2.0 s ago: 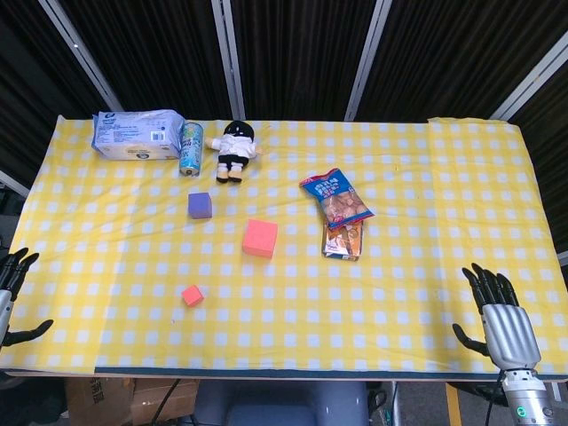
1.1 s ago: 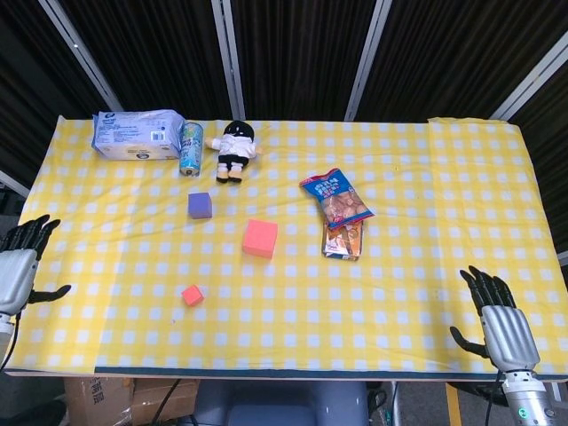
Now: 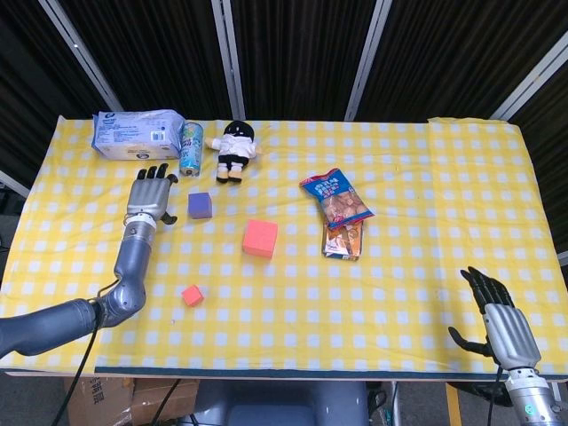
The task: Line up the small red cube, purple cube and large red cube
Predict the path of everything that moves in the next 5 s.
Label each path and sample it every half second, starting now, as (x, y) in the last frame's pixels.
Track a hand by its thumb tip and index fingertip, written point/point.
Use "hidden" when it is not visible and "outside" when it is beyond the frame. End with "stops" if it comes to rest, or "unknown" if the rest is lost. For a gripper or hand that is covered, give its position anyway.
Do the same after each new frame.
purple cube: (200, 205) (200, 205) (201, 210) (213, 217) (225, 234) (229, 234) (234, 236) stops
left robot hand: (176, 218)/(177, 181) (190, 219)/(191, 185) (199, 221)/(201, 195) (209, 228)/(213, 202) (219, 244)/(225, 219) (224, 244)/(231, 219) (230, 246)/(237, 221) (233, 247)/(240, 223) (225, 250)/(233, 221) (192, 264)/(201, 230) (183, 284)/(204, 253)

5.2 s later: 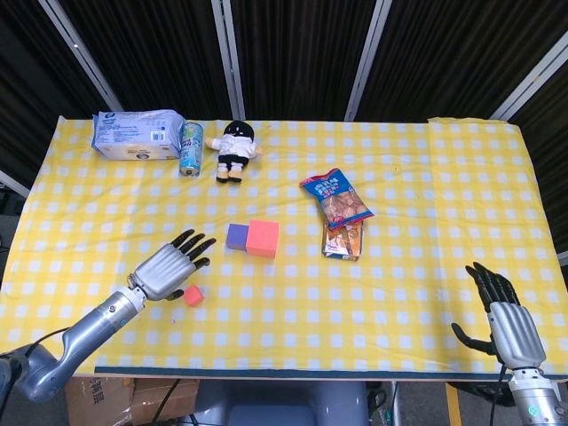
small red cube: (193, 296) (193, 296) (192, 298) (187, 287) (187, 255) (194, 228) (209, 231) (217, 233) stops
left robot hand: (183, 292)/(209, 264) (174, 303)/(202, 277) (179, 304)/(198, 286) (178, 292)/(190, 278) (181, 262)/(187, 246) (190, 237)/(191, 219) (206, 239)/(206, 222) (215, 242)/(216, 224) (211, 244)/(213, 216) (202, 248)/(206, 211) (189, 258)/(196, 228)

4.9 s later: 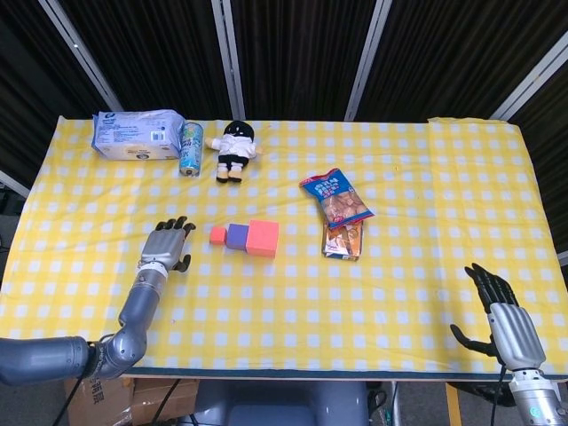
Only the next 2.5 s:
left robot hand: (188, 256)/(195, 227) (194, 262)/(201, 233) (201, 264)/(208, 237) (207, 266)/(214, 238) (206, 269)/(212, 237) (191, 273)/(196, 224)

